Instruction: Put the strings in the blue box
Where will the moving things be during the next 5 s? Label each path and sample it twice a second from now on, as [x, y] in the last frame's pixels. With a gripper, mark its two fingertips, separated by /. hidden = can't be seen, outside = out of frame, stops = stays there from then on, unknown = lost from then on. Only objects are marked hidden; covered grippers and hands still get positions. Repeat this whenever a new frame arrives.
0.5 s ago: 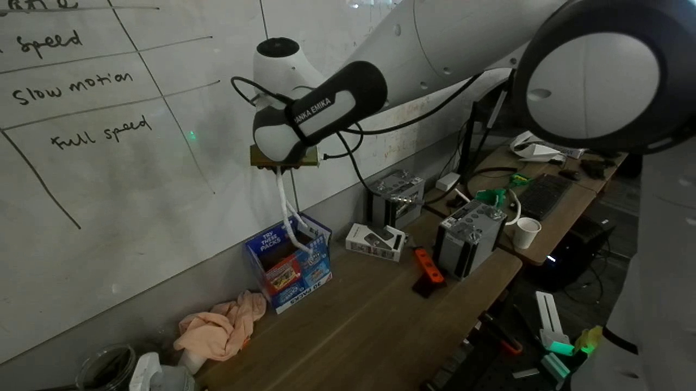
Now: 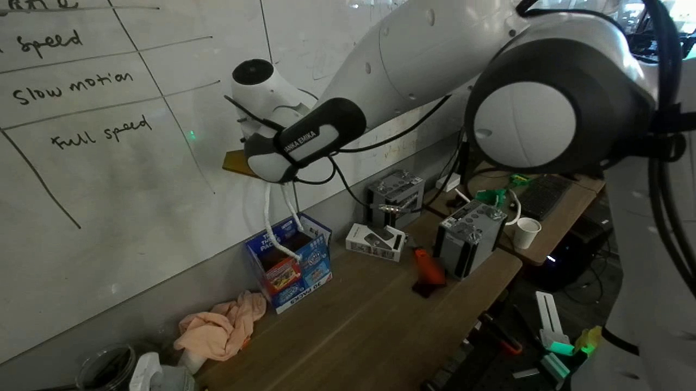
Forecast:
white string: [281, 220] [280, 217] [280, 214] [281, 226] [284, 240] [286, 245] [286, 248] stops
gripper: [275, 176]/[271, 175] [271, 166]/[268, 165] [274, 157]/[271, 155] [283, 182]/[280, 181] [280, 210]/[277, 209] [291, 214]/[275, 210] [325, 198]/[298, 201] [367, 181]/[341, 193] [406, 178]/[383, 195] [431, 192]/[411, 211] [435, 210]/[417, 231]

